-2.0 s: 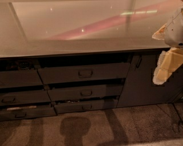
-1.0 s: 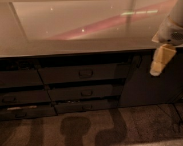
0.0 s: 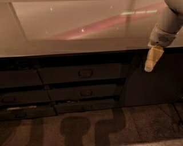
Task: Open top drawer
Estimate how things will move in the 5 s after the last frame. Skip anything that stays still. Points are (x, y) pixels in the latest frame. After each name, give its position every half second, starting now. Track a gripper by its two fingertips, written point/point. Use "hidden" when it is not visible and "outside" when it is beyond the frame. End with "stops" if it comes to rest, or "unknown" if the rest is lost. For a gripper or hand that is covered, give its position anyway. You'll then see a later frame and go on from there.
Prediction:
robot gripper: (148, 45)/(148, 71) (143, 45)/(147, 71) (141, 44)/(146, 71) (140, 51)/(147, 79) (139, 58)/(148, 88) (139, 58)/(149, 91) (139, 58)/(149, 95) (136, 57)/(147, 95) (134, 57)/(145, 94) (132, 57)/(144, 93) (132, 57)/(144, 93)

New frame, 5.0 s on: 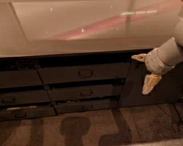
robot gripper: (132, 57)/(144, 93) (131, 58)/(145, 93) (131, 58)/(144, 93) (130, 59)/(142, 94) (130, 59)/(142, 93) (131, 59)/(142, 90) (134, 59)/(143, 87) (134, 61)/(143, 91) (132, 62)/(140, 92) (130, 62)/(138, 92) (120, 62)/(130, 92)

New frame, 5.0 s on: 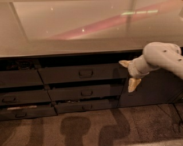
robot gripper: (120, 62)/(130, 92) (112, 64)/(125, 93) (112, 64)/(125, 93) (114, 64)/(126, 94) (116, 64)/(126, 94) (119, 63)/(126, 94) (118, 63)/(125, 93) (117, 64)/(124, 92) (116, 64)/(123, 90) (116, 64)/(124, 92) (116, 64)/(124, 92)

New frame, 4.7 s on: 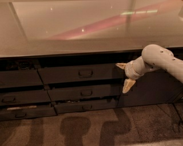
robot gripper: (116, 64)/(124, 92) (116, 64)/(124, 92) (116, 61)/(124, 89) (116, 60)/(123, 87) (117, 61)/(124, 87) (119, 61)/(124, 85) (119, 61)/(122, 82) (119, 61)/(121, 78) (119, 61)/(119, 74) stops

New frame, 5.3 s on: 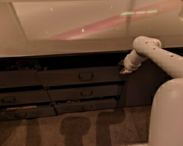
dark grey drawer: (84, 72) (84, 72) (84, 72) (84, 73) (84, 73) (84, 73) (84, 74) (84, 74) (84, 75) stops
robot gripper: (119, 64)/(120, 73) (119, 64)/(120, 73) (119, 65)/(120, 74) (119, 66)/(121, 75) (120, 66)/(121, 76) (119, 66)/(121, 76) (120, 67)/(122, 76) (120, 68)/(122, 77) (120, 69)/(122, 78) (120, 69)/(122, 79) (121, 70)/(123, 80)

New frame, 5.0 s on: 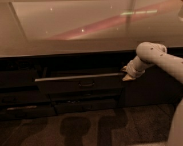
dark grey drawer: (84, 76) (84, 77) (84, 77) (84, 78) (84, 79) (84, 79) (84, 80) (84, 80) (84, 81) (85, 83) (85, 85)
robot gripper: (121, 70)/(123, 80) (121, 71)/(123, 81) (121, 71)/(123, 81) (121, 73)/(123, 83) (121, 75)/(124, 84) (121, 76)/(124, 86) (122, 77)/(125, 87) (122, 77)/(125, 88) (122, 78)/(125, 88) (123, 71)/(129, 89) (124, 64)/(133, 91)

